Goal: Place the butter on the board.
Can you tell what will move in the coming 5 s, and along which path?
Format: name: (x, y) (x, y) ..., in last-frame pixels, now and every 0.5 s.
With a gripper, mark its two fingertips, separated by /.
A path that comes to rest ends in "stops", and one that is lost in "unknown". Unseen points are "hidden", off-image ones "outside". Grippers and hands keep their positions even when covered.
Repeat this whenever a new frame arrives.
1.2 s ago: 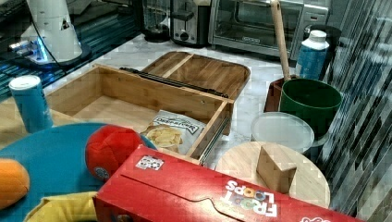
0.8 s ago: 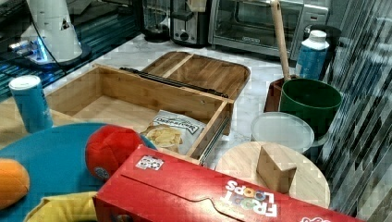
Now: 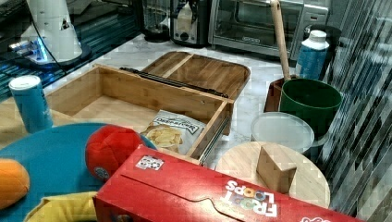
stick of butter: (185, 17) (182, 25) (183, 30) (187, 35) (190, 43) (186, 52) (178, 61) stops
robot gripper: (181, 9)/(195, 12) (178, 17)/(191, 20) (179, 24)/(192, 26) (183, 30)/(196, 33) (185, 38)/(198, 42) (180, 47)/(194, 51) (171, 56)/(186, 61) (170, 52)/(192, 58) (169, 48)/(197, 56) stops

